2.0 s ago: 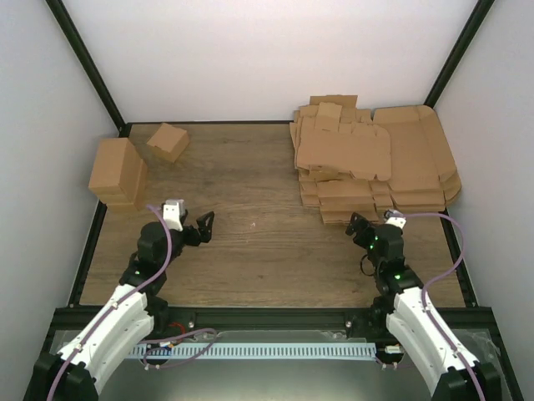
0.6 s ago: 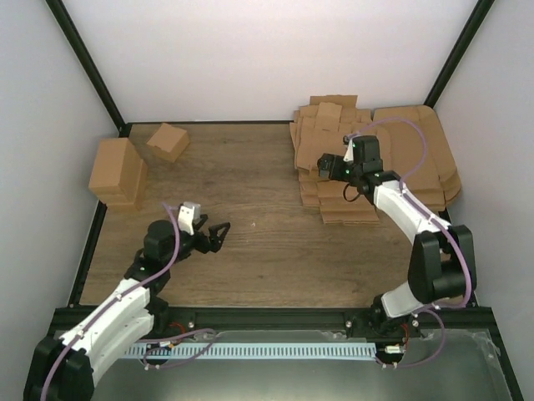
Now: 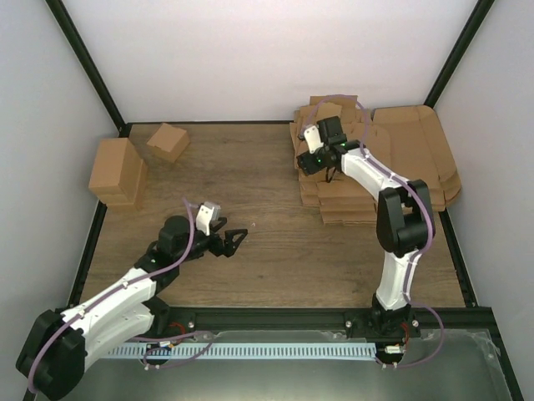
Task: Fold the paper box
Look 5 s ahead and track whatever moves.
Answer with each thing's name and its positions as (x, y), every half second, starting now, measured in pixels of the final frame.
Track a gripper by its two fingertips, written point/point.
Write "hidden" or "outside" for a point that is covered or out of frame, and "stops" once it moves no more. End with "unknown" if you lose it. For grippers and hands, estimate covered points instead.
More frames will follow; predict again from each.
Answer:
brown cardboard box blank: (342, 148) (342, 148) (342, 148) (342, 148) (343, 148) (349, 145) (337, 126) (298, 168) (273, 195) stops
robot's left gripper: (227, 219)/(248, 231) (226, 217)/(247, 229) (226, 218)/(247, 229) (226, 217)/(247, 229) (226, 218)/(247, 229) (227, 219)/(248, 229) (226, 216)/(247, 226) (171, 205)/(197, 197) (207, 219)/(234, 212) (214, 219)/(238, 212) (207, 217)/(232, 211)
robot's right gripper: (298, 165)/(315, 155) (303, 171)/(315, 162) (313, 164)/(322, 158) (310, 167)/(322, 158) (314, 168)/(321, 163) (318, 163)/(318, 163) (309, 129)/(310, 128) (248, 213)/(263, 199) (310, 203)/(332, 203) (312, 189)/(332, 194) (314, 189)/(315, 189)

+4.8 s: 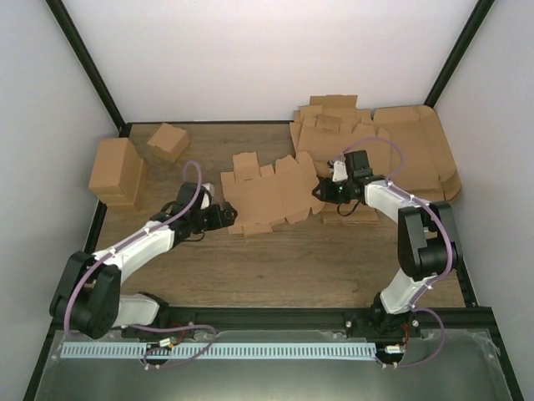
brown cardboard box blank: (270, 194) (267, 192) (264, 198) (264, 204) (265, 207) (267, 209) (272, 239) (262, 257) (263, 254) stops
robot's left gripper: (212, 219)/(237, 213) (194, 208)/(218, 201) (203, 220)/(220, 215) (213, 218)/(223, 214) (228, 213)/(230, 212) (233, 196)/(234, 196) (241, 205)/(242, 205) (245, 215)/(246, 216) (256, 209)/(257, 211) (259, 211)/(260, 213) (263, 213)/(263, 214)
robot's right gripper: (314, 193)/(319, 194) (310, 191)/(310, 190) (313, 196)/(313, 196) (312, 201)/(312, 201) (313, 208)/(313, 208) (309, 217)/(309, 217) (303, 247)/(314, 248) (302, 240)/(317, 242) (295, 231)/(306, 231) (298, 205)/(307, 211) (292, 198)/(298, 213)

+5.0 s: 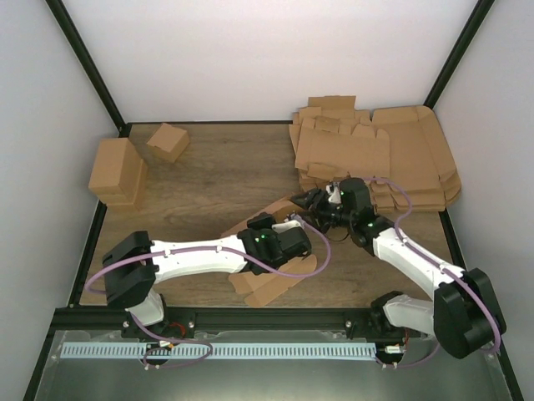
brown cardboard box blank: (264, 252) (264, 254) (264, 257) (264, 261) (266, 263) (266, 264) (269, 271) (271, 273) (272, 276) (274, 280) (276, 283)
robot's left gripper: (263, 214)/(264, 214) (264, 217)/(264, 218) (262, 213)/(277, 238) (236, 201)/(259, 215) (252, 224)/(266, 236) (256, 230)/(267, 240) (259, 236)/(269, 246) (259, 236)/(269, 247) (262, 239)/(271, 249) (264, 243)/(273, 254) (267, 248)/(276, 259)
robot's right gripper: (291, 199)/(297, 214) (284, 205)/(285, 210) (284, 210)/(284, 210) (286, 217)/(287, 217) (286, 219)/(286, 219) (286, 221)/(288, 222) (287, 223)/(291, 227) (293, 222)/(305, 226) (293, 223)/(298, 224) (295, 235)/(298, 235) (294, 239)/(297, 240)

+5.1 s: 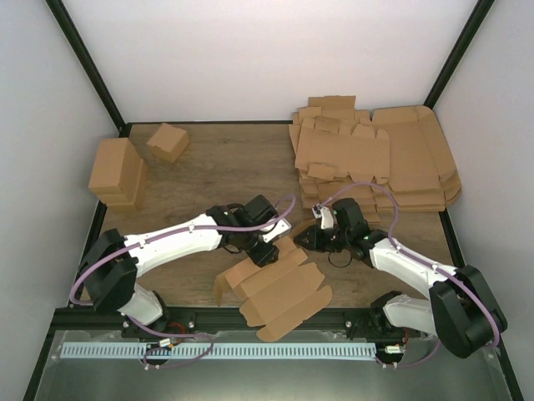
brown cardboard box blank: (276, 284) (277, 287) (279, 292) (281, 294) (275, 275) stops
robot's left gripper: (267, 248)/(276, 260) (268, 253)/(277, 265) (271, 256)/(281, 269) (273, 259)/(282, 271) (263, 240)/(273, 251) (262, 235)/(272, 247) stops
robot's right gripper: (294, 240)/(296, 241) (295, 245)/(296, 245) (296, 251)/(297, 251) (303, 254)/(305, 255) (309, 251)/(312, 252) (301, 240)/(301, 240) (301, 231)/(301, 231) (290, 234)/(290, 234) (298, 232)/(298, 232) (292, 237)/(292, 237) (289, 243)/(289, 243)

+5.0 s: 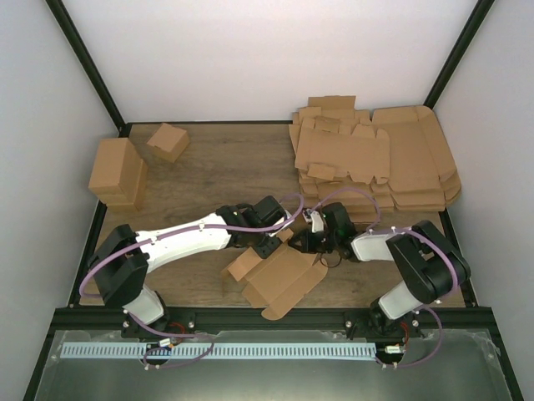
robot's right gripper: (289, 244)/(289, 244) (294, 238)/(295, 238) (291, 239)/(292, 239) (297, 235)/(299, 235) (299, 216)/(312, 212) (294, 192)/(313, 180) (297, 210)/(308, 196) (300, 216)/(303, 210) (301, 219)/(301, 218) (298, 217)/(299, 217) (296, 226)/(296, 226)

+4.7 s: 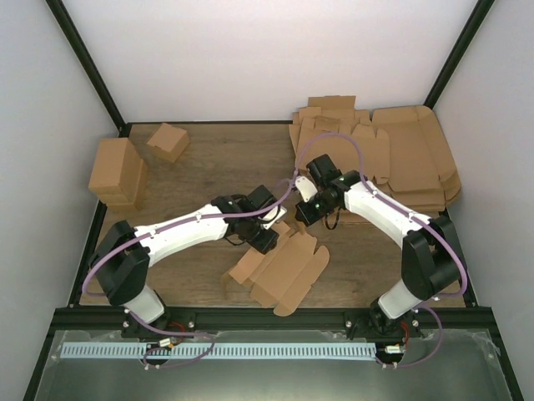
brown cardboard box blank: (279, 265) (279, 269) (279, 274) (279, 280) (280, 281) (282, 282) (285, 281) (289, 281) (293, 280) (302, 277) (305, 274)
robot's left gripper: (263, 238)/(274, 246) (263, 238)/(274, 245) (264, 244)/(274, 252) (265, 248)/(274, 256) (266, 249)/(276, 257) (267, 249)/(278, 258) (272, 249)/(283, 258) (274, 249)/(285, 259) (276, 251)/(286, 260) (278, 250)/(290, 260) (280, 243)/(293, 254)
robot's right gripper: (297, 219)/(298, 218) (295, 232)/(296, 231) (296, 239)/(298, 239) (291, 245)/(296, 245) (288, 251)/(295, 249) (293, 255)/(299, 252) (290, 256)/(296, 252) (293, 254)/(298, 251) (294, 255)/(298, 253) (294, 253)/(298, 251) (292, 250)/(295, 248)

